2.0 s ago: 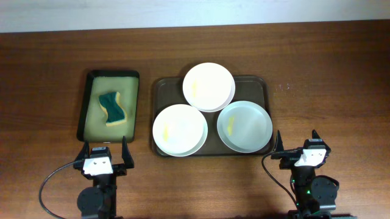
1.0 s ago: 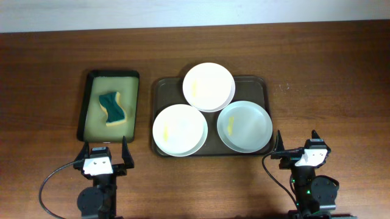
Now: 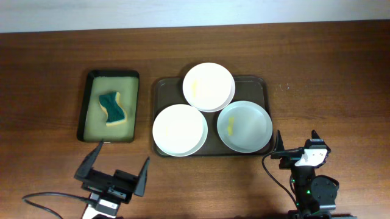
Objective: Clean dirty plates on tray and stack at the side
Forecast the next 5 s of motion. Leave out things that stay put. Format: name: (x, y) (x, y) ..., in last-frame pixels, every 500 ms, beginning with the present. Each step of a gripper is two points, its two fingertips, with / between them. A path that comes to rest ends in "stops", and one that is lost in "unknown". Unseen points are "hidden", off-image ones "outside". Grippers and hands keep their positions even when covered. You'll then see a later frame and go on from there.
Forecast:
green and yellow sponge: (113, 108) (113, 108) (113, 108) (113, 108) (113, 108) (108, 101) (109, 109) (100, 88) (98, 84) (126, 116) (162, 112)
robot's left gripper: (103, 139)/(145, 154) (89, 70)/(125, 77) (99, 99)/(123, 90) (102, 119)/(124, 109) (113, 116)/(119, 113) (107, 107)/(114, 104) (104, 114)/(116, 110) (101, 88)/(101, 88) (107, 102)/(107, 101) (115, 114)/(115, 114) (183, 126)/(183, 126)

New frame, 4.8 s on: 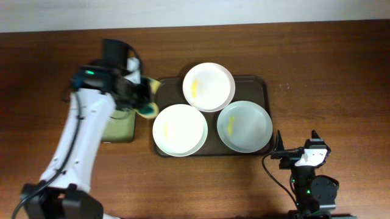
green and yellow sponge: (149, 99) (182, 132) (180, 133) (180, 132) (180, 131) (180, 131) (180, 131) (178, 132) (166, 130) (171, 116) (162, 123)
robot's left gripper: (145, 97)/(145, 97) (182, 132)/(183, 132) (169, 134)/(192, 133) (116, 119)/(143, 106) (115, 120)/(144, 109) (116, 120)/(145, 109) (154, 126)/(178, 123) (173, 132)/(191, 133) (165, 128)/(165, 128) (170, 110)/(170, 110) (158, 123)/(158, 123)
robot's right gripper: (279, 131)/(312, 131) (279, 131)/(312, 131) (275, 139)/(307, 121) (242, 95)/(260, 73) (198, 125)/(209, 124) (203, 125)/(210, 125) (205, 129)/(208, 129) (206, 128)/(206, 128) stops

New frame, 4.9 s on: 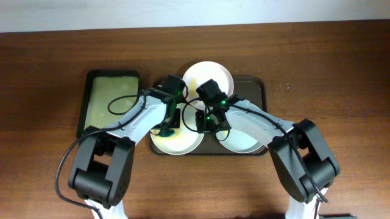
green and yellow sponge: (167, 125) (130, 110) (117, 106) (116, 106) (116, 107) (116, 108) (116, 108) (116, 108) (124, 102) (158, 108) (174, 114)
cream white plate: (177, 128) (182, 119) (185, 106) (185, 94) (233, 84) (307, 79) (298, 89) (295, 88) stops
pale pink plate: (207, 86) (206, 86) (205, 86) (205, 86) (205, 86) (205, 86) (205, 86) (202, 87) (184, 105) (179, 113) (180, 112)
robot's left gripper: (165, 124)/(165, 124) (135, 103)/(135, 103) (102, 104)/(102, 104) (114, 104)/(114, 104) (113, 105)/(113, 105) (113, 106)/(113, 106) (113, 106)/(113, 106) (113, 107)/(113, 107) (116, 107)/(116, 107) (171, 103)/(171, 103) (174, 109)/(174, 109)
robot's right gripper: (204, 127)/(204, 127) (205, 121)/(205, 121) (200, 86)/(200, 86) (196, 81)/(196, 81) (195, 89)/(195, 89) (336, 96)/(336, 96) (277, 76)/(290, 79) (218, 83)/(231, 81) (203, 103)/(203, 103) (203, 105)/(203, 105) (204, 106)/(204, 106)

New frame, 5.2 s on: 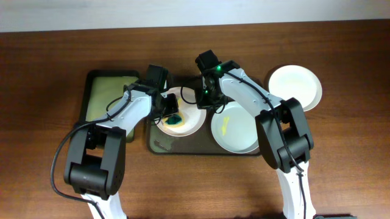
green and yellow sponge: (174, 114) (152, 106) (173, 113) (150, 110) (128, 108) (110, 106) stops
pale pink plate: (180, 112) (178, 109) (180, 109) (181, 101) (183, 92) (197, 85) (258, 85) (296, 88) stops
pale blue plate: (239, 127) (239, 127) (239, 127) (239, 127) (239, 127) (239, 127) (239, 127) (239, 127) (239, 127) (236, 128) (225, 129)
robot's left gripper: (172, 112)/(172, 112) (148, 102)/(148, 102) (171, 110)/(171, 110) (128, 90)/(128, 90) (104, 104)/(104, 104) stops
robot's right gripper: (204, 106)/(204, 106) (203, 106)/(203, 106) (205, 106)/(205, 106) (207, 98)/(207, 98) (195, 66)/(195, 66) (203, 71)/(204, 71) (321, 79)/(321, 79) (299, 86)/(310, 94) (244, 100)/(258, 95) (249, 118)/(257, 115) (234, 118)/(259, 118)

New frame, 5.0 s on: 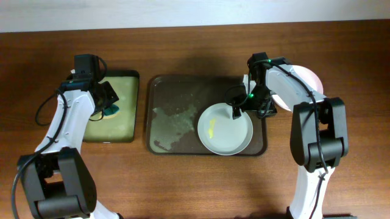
green and yellow sponge: (110, 106) (110, 106) (110, 106) (133, 108) (157, 109) (176, 110) (176, 109) (169, 104) (139, 92) (118, 108) (110, 110)
pale blue plate: (225, 129) (225, 129) (224, 129) (209, 122) (195, 115) (183, 109) (183, 109) (184, 108) (190, 103) (191, 91) (189, 88)
robot's left gripper: (104, 103)/(104, 103) (105, 103)/(105, 103) (105, 102)/(105, 102) (144, 94)/(144, 94) (177, 106)/(177, 106) (158, 105)/(158, 105) (164, 96)/(164, 96) (161, 105)/(161, 105) (121, 90)/(121, 90) (106, 113)/(117, 108) (88, 104)/(115, 89)
robot's right gripper: (234, 118)/(259, 118) (238, 127)/(254, 128) (246, 133)/(250, 134) (224, 107)/(225, 107) (207, 105)/(208, 105) (207, 106)/(207, 106) (208, 106)/(208, 106) (208, 106)/(208, 106) (221, 86)/(221, 86) (205, 80)/(205, 80) (208, 66)/(208, 66)

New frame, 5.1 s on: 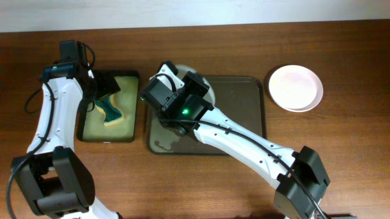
pale blue plate: (189, 88) (211, 87) (313, 71) (300, 82) (296, 87) stops
robot's left gripper: (88, 104)/(115, 89) (88, 104)/(115, 89) (88, 104)/(115, 89) (88, 104)/(115, 89) (88, 104)/(115, 89) (88, 104)/(115, 89) (88, 104)/(115, 89) (88, 104)/(115, 89) (88, 104)/(115, 89) (90, 113)/(117, 98) (101, 135)/(134, 136)
robot's right gripper: (199, 75)/(199, 75) (229, 71)/(229, 71) (337, 84)/(337, 84) (308, 94)/(320, 104) (275, 121)/(308, 126) (266, 116)/(296, 121) (254, 136)/(281, 127) (268, 134)/(299, 130) stops

